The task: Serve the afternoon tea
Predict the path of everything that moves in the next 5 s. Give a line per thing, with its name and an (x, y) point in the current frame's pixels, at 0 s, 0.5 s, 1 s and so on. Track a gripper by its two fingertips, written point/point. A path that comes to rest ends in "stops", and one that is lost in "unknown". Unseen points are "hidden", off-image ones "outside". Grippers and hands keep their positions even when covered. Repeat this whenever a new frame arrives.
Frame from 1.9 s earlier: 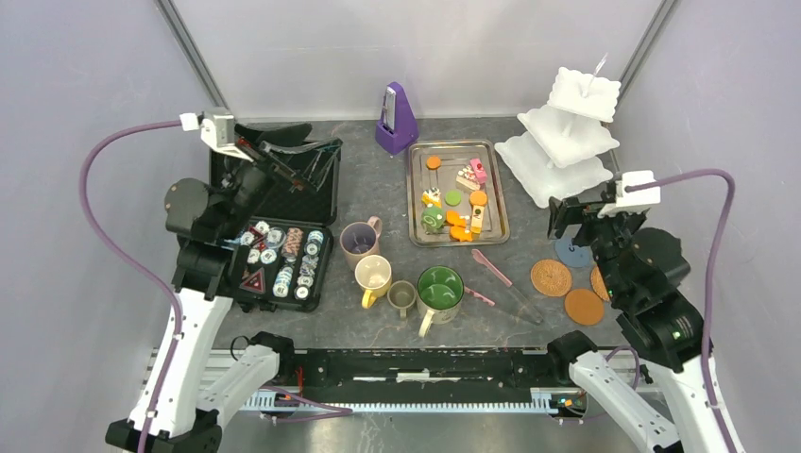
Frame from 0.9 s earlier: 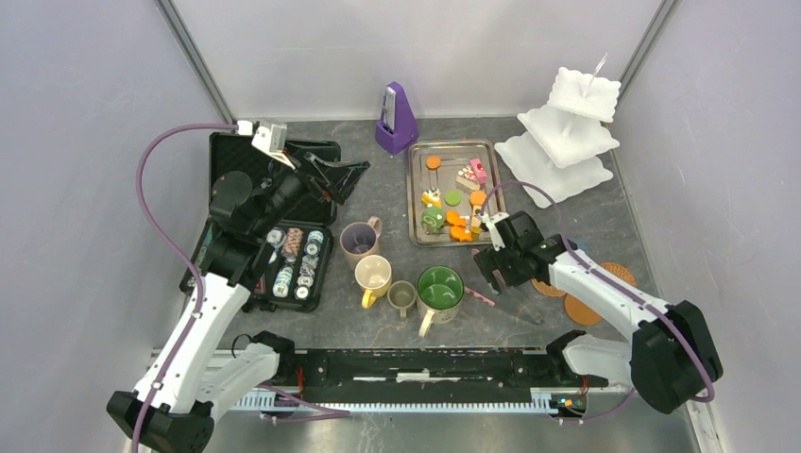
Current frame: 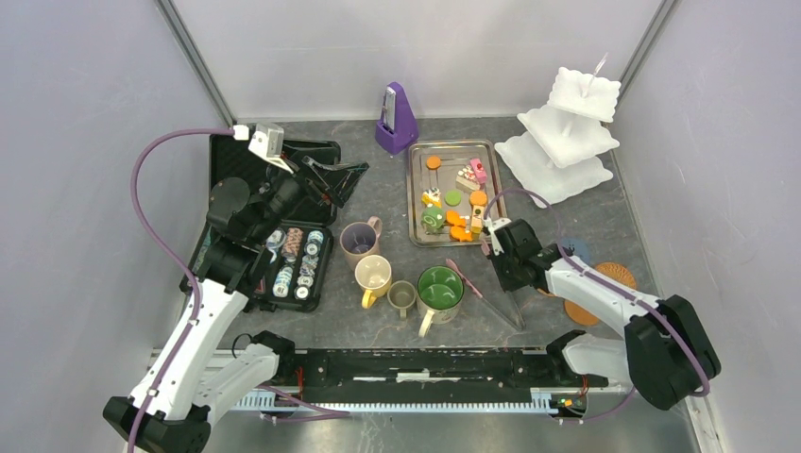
pink-tipped metal tongs: (493, 288) (507, 274) (511, 260) (510, 250) (503, 243) (499, 239) (502, 236) (510, 232) (508, 210) (502, 190) (497, 187)
robot's left gripper: (338, 149)/(365, 162) (338, 149)/(366, 162) (342, 152)/(370, 166) (348, 154)/(375, 169) (352, 158)/(379, 171) (355, 159)/(382, 172) (356, 159)/(382, 172) (357, 159)/(383, 172) (357, 159)/(384, 172) (363, 161)/(389, 173) (370, 166)/(396, 177)
robot's right gripper: (503, 283)/(503, 283) (514, 276)/(514, 276) (529, 263)/(530, 263) (519, 248)/(529, 249) (501, 257)/(532, 257) (494, 265)/(526, 262) (500, 261)/(525, 260) (508, 258)/(524, 257) (505, 223)/(520, 219) (500, 202)/(512, 198) (495, 199)/(508, 194)

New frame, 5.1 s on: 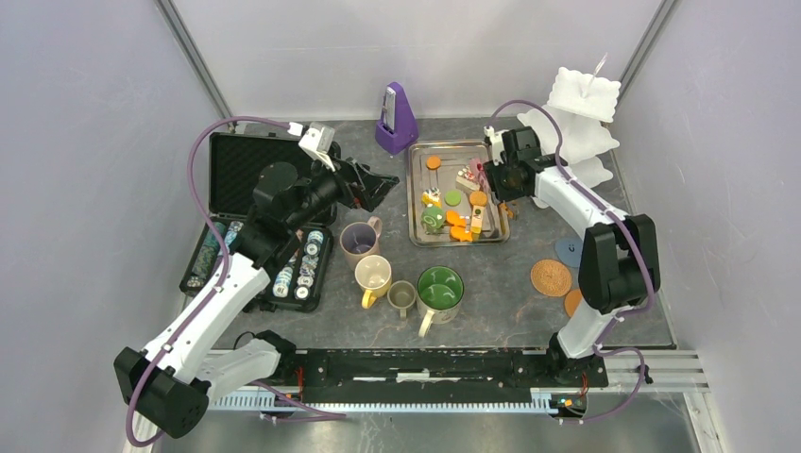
pink-tipped metal tongs: (496, 188) (494, 186) (494, 186) (494, 186) (495, 184) (504, 179) (522, 178) (522, 165) stops
pink roll cake: (478, 170) (478, 170) (478, 170) (478, 170) (480, 167) (490, 157) (518, 155) (518, 141) hidden hidden (518, 148)
robot's right gripper: (495, 199)/(508, 195) (498, 197)/(512, 193) (498, 197)/(512, 192) (496, 196)/(510, 192) (494, 195)/(506, 191) (505, 194)/(517, 190) (519, 191)/(532, 191) (517, 176)/(529, 177) stops

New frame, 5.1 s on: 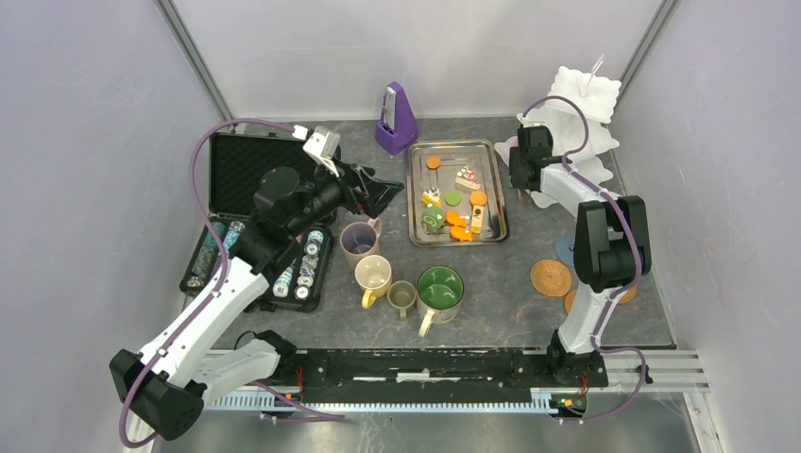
pink-tipped metal tongs: (522, 165) (524, 183) (499, 212) (493, 235) (493, 236) (492, 236) (499, 235) (544, 227) (589, 213) (592, 196) (589, 186)
yellow rectangular layer cake: (477, 219) (477, 219) (477, 219) (477, 219) (478, 219) (479, 218) (479, 218) hidden hidden (598, 173) (590, 166)
robot's left gripper: (375, 170)/(402, 183) (376, 171)/(402, 184) (380, 173)/(406, 186) (380, 174)/(406, 186) (380, 175)/(406, 187) (380, 176)/(406, 188) (380, 176)/(406, 188) (382, 177)/(408, 189) (394, 186)/(420, 203) stops
robot's right gripper: (518, 183)/(533, 183) (519, 197)/(534, 196) (497, 226)/(512, 223) (491, 246)/(507, 244) (488, 252)/(504, 249) (488, 255)/(502, 252) (492, 250)/(505, 248) (537, 233)/(552, 233) (577, 225)/(591, 229) (580, 203)/(592, 207) (583, 190)/(595, 193)

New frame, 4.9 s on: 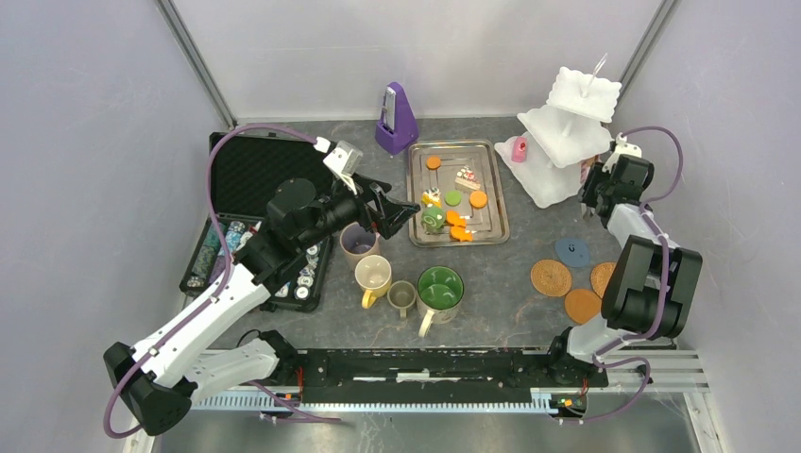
pink-tipped metal tongs: (589, 186) (588, 186) (587, 188) (585, 190) (586, 189) (571, 213) (495, 215) (461, 215) (459, 223) (459, 231) (474, 210)
green roll cake: (433, 220) (433, 220) (433, 220) (433, 220) (433, 220) (433, 220) (433, 220) (433, 220) (434, 220) (434, 219) (455, 189)
robot's right gripper: (582, 191)/(595, 194) (582, 195)/(594, 197) (581, 196)/(593, 199) (578, 200)/(593, 204) (579, 198)/(594, 201) (563, 223)/(578, 226) (486, 228)/(499, 223) (468, 230)/(478, 220) (470, 243)/(480, 232) (469, 246)/(479, 236) (476, 221)/(487, 213)

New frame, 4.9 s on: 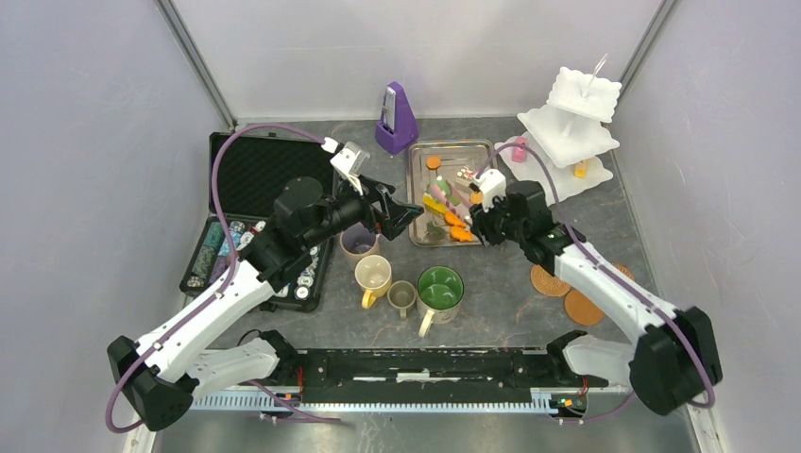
pink-tipped metal tongs: (464, 210) (538, 207) (552, 210) (553, 205) (549, 203) (550, 204) (533, 206) (491, 198) (485, 193) (485, 191) (495, 176)
green roll cake: (442, 190) (534, 182) (549, 188) hidden (547, 181) (547, 181) (547, 181) hidden hidden hidden hidden
strawberry-topped cake slice: (467, 179) (467, 179) (467, 179) (467, 179) (467, 179) (467, 179) (467, 179) (467, 179) (467, 179) (467, 177) (477, 157)
robot's right gripper: (472, 228)/(483, 220) (532, 221)/(546, 221) (547, 227)/(560, 228) (548, 214)/(561, 215) (542, 212)/(560, 212) (547, 206)/(565, 207) (518, 218)/(535, 214) (492, 207)/(507, 200) (488, 202)/(503, 193) (489, 203)/(499, 197) (496, 188)/(504, 184)

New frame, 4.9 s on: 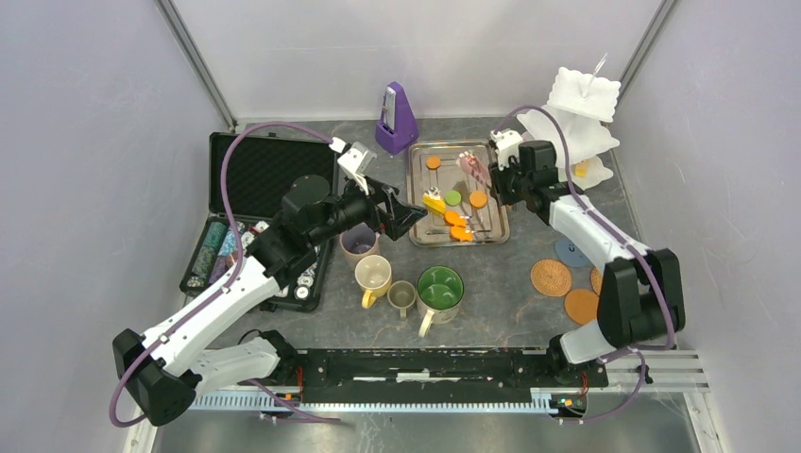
pink-tipped metal tongs: (489, 181) (534, 144) (550, 144) (548, 141) (548, 141) (548, 144) (505, 176) (457, 213) (455, 217) stops
strawberry-topped cake slice: (469, 164) (524, 117) (545, 122) stops
robot's right gripper: (493, 192)/(501, 188) (537, 155)/(548, 152) (548, 159)/(558, 159) (546, 155)/(556, 155) (541, 154)/(559, 154) (546, 155)/(565, 153) (493, 191)/(509, 183) (459, 226)/(470, 215) (467, 227)/(480, 216) (461, 232)/(472, 222) (457, 228)/(468, 217)

